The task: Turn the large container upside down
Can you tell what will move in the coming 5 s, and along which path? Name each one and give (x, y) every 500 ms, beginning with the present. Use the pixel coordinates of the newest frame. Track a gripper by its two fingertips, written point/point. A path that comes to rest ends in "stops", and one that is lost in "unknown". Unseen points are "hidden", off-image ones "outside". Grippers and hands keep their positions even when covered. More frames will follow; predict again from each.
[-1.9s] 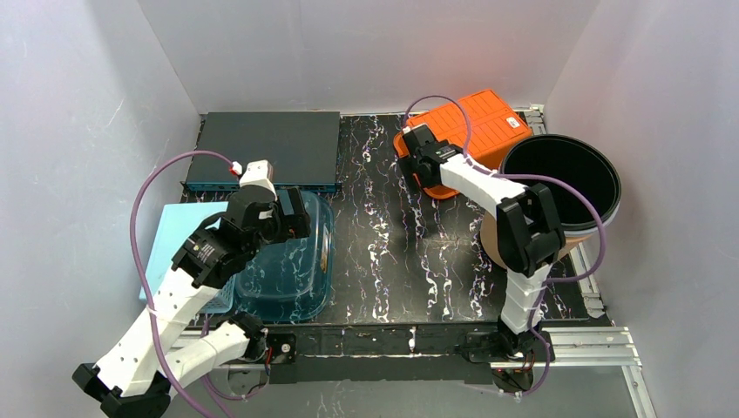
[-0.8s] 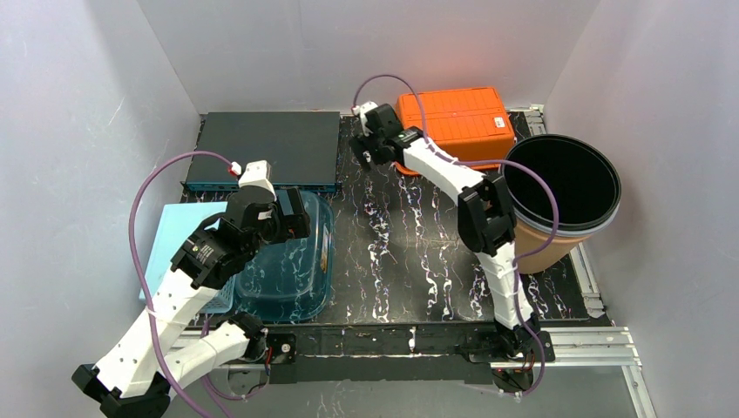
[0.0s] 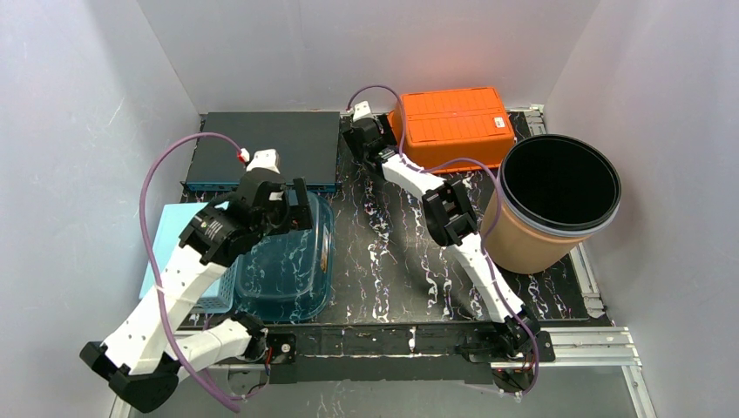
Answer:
orange plastic bin: (454, 130) (463, 131) (477, 132) (485, 133) stops
robot's left gripper: (269, 218)/(309, 213) (275, 227)/(313, 214) (275, 231)/(310, 214) (275, 231)/(311, 214) (274, 236)/(310, 219) (268, 232)/(305, 219) (278, 224)/(315, 217) (286, 230)/(321, 222) (294, 230)/(329, 223) stops
robot's right gripper: (364, 144)/(388, 135) (377, 136)/(402, 132) (391, 138)/(417, 136) (401, 137)/(427, 137) (407, 135)/(433, 135) (389, 129)/(417, 124) (381, 125)/(417, 110) (445, 147)/(483, 137) (505, 156)/(539, 157) (507, 166)/(531, 168) (502, 161)/(524, 164)

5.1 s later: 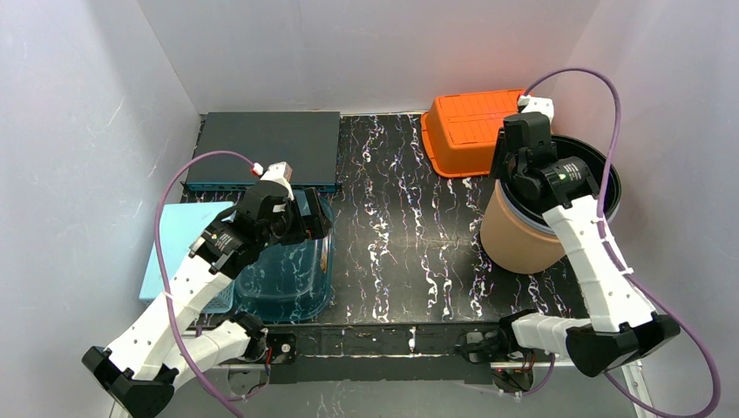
large black bucket: (550, 199) (550, 199) (550, 199) (550, 199) (550, 199) (543, 193) (536, 188) (522, 182) (464, 173) (406, 183) (398, 187)
grey bucket: (546, 204) (546, 204) (546, 204) (546, 204) (546, 204) (539, 201) (531, 197) (516, 192) (461, 185) (406, 193) (397, 195)
tan bucket: (540, 214) (540, 214) (540, 214) (540, 214) (540, 214) (532, 210) (524, 207) (510, 203) (458, 196) (405, 205) (397, 207)
robot's left gripper: (295, 229)/(330, 223) (295, 229)/(330, 223) (296, 228)/(331, 222) (297, 229)/(332, 223) (297, 228)/(332, 222) (298, 228)/(333, 222) (315, 224)/(348, 219) (324, 221)/(355, 215) (307, 203)/(340, 194) (319, 163)/(352, 150) (328, 175)/(354, 168)
robot's right gripper: (500, 165)/(517, 167) (503, 169)/(506, 169) (500, 166)/(509, 167) (502, 165)/(510, 166) (504, 165)/(505, 165) (514, 160)/(514, 160) (518, 152)/(518, 152) (483, 156)/(483, 156) (438, 160)/(438, 160) (380, 193)/(380, 193) (370, 193)/(370, 193)

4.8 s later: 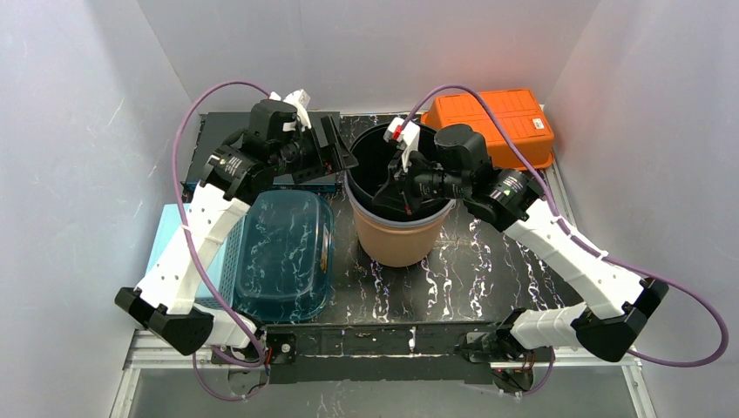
large black bucket: (400, 187) (395, 186) (394, 185) (394, 193) (389, 188) (388, 186) (388, 186) (388, 186) (389, 179) (393, 166) (411, 130)
grey bucket: (398, 195) (394, 195) (393, 196) (394, 199) (388, 196) stops
tan bucket: (398, 207) (393, 207) (391, 208) (393, 211) (388, 208) stops
robot's left gripper: (327, 171)/(355, 161) (336, 172)/(355, 167) (347, 170)/(355, 167) (343, 175)/(346, 175) (336, 171)/(338, 170) (333, 166)/(335, 164) (334, 165)/(335, 164) (336, 163)/(337, 162) (326, 161)/(343, 148) (292, 170)/(320, 155) (306, 184)/(334, 169)
robot's right gripper: (373, 197)/(373, 197) (367, 193)/(367, 193) (367, 192)/(367, 192) (391, 158)/(416, 142) (434, 146)/(465, 146) (437, 147)/(451, 154) (428, 148)/(436, 156) (429, 155)/(436, 158) (436, 145)/(437, 145) (446, 130)/(447, 130) (470, 103)/(471, 103)

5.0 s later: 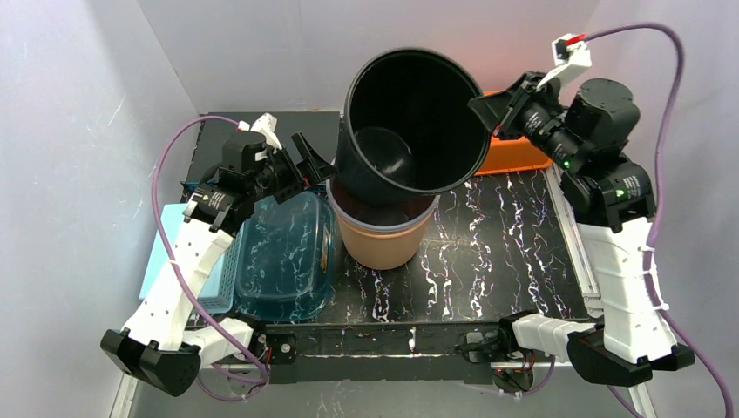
large black bucket: (412, 127) (444, 95) (474, 93) (494, 169) (521, 192) (525, 213) (521, 216) (514, 215) (507, 217) (501, 220) (495, 223)
grey bucket: (383, 197) (383, 197) (382, 197) (378, 201) (379, 201) (386, 172) (382, 153) stops
tan bucket: (382, 209) (382, 209) (381, 210) (378, 213) (379, 214) (386, 187) (382, 167) stops
robot's left gripper: (307, 185)/(335, 170) (316, 192)/(341, 180) (325, 194)/(338, 188) (327, 189)/(332, 187) (326, 187)/(331, 186) (335, 161)/(339, 159) (329, 136)/(347, 126) (301, 156)/(328, 143) (364, 210)/(389, 215) (422, 229)/(446, 245) (471, 241)/(491, 263)
robot's right gripper: (475, 99)/(476, 99) (520, 80)/(521, 80) (550, 79)/(551, 79) (553, 140)/(555, 140) (568, 158)/(569, 158) (572, 172)/(573, 172) (562, 178)/(563, 178) (538, 173)/(539, 173) (506, 174)/(507, 174) (488, 177)/(489, 177) (479, 178)/(480, 178)

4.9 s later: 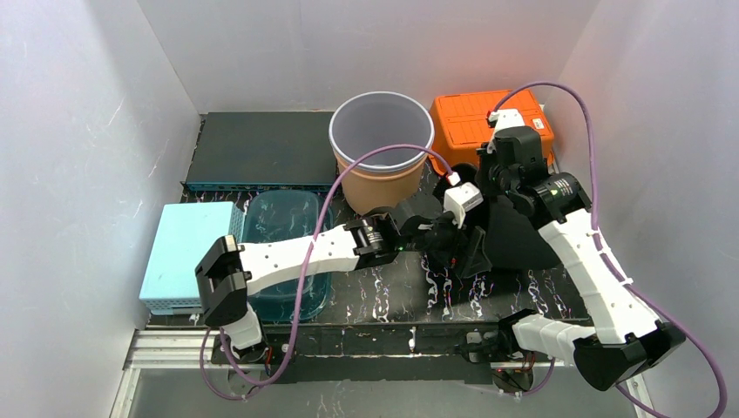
large black bucket: (495, 223) (494, 224) (492, 226) (484, 233) (453, 239) (456, 239) (474, 237) stops
robot's left gripper: (468, 242)/(490, 264) (476, 245)/(483, 252) (477, 243)/(484, 250) (458, 260)/(460, 261) (412, 269)/(414, 270) (412, 274)/(414, 276) (439, 269)/(440, 271) (442, 265)/(444, 267) (442, 263)/(445, 266) (434, 260)/(443, 268) (418, 260)/(430, 270)
robot's right gripper: (480, 178)/(481, 178) (472, 181)/(473, 181) (463, 182)/(464, 181) (444, 186)/(456, 187) (445, 195)/(467, 197) (423, 195)/(438, 196) (426, 198)/(440, 199) (431, 204)/(442, 204) (430, 202)/(441, 202) (425, 203)/(433, 203) (422, 203)/(432, 203)

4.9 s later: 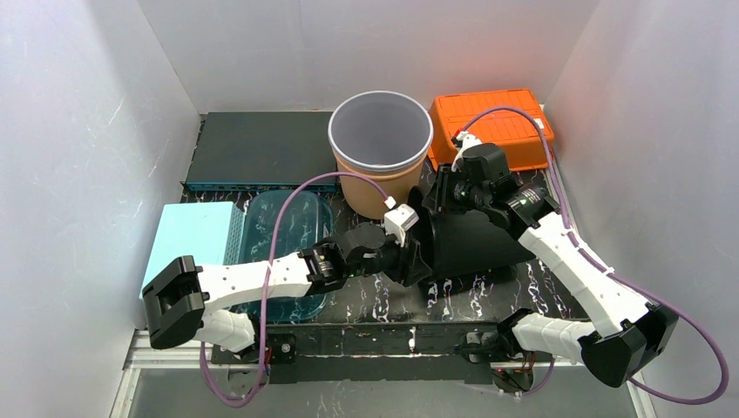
large black bucket: (475, 236) (472, 235) (470, 234) (466, 232) (454, 224) (437, 218) (420, 234) (419, 234) (419, 234) (419, 234) (430, 230)
robot's left gripper: (418, 260)/(430, 270) (418, 261)/(429, 268) (380, 253)/(393, 258) (315, 230)/(329, 228) (301, 222)/(314, 218) (290, 221)/(304, 217) (288, 222)/(301, 218) (284, 224)/(301, 218) (277, 228)/(304, 218) stops
robot's right gripper: (423, 203)/(432, 203) (421, 206)/(432, 205) (425, 207)/(431, 206) (415, 218)/(420, 217) (390, 230)/(395, 228) (371, 252)/(371, 252) (372, 262)/(372, 262) (349, 264)/(354, 260) (341, 243)/(363, 223) (367, 221)/(398, 199) (411, 211)/(444, 193)

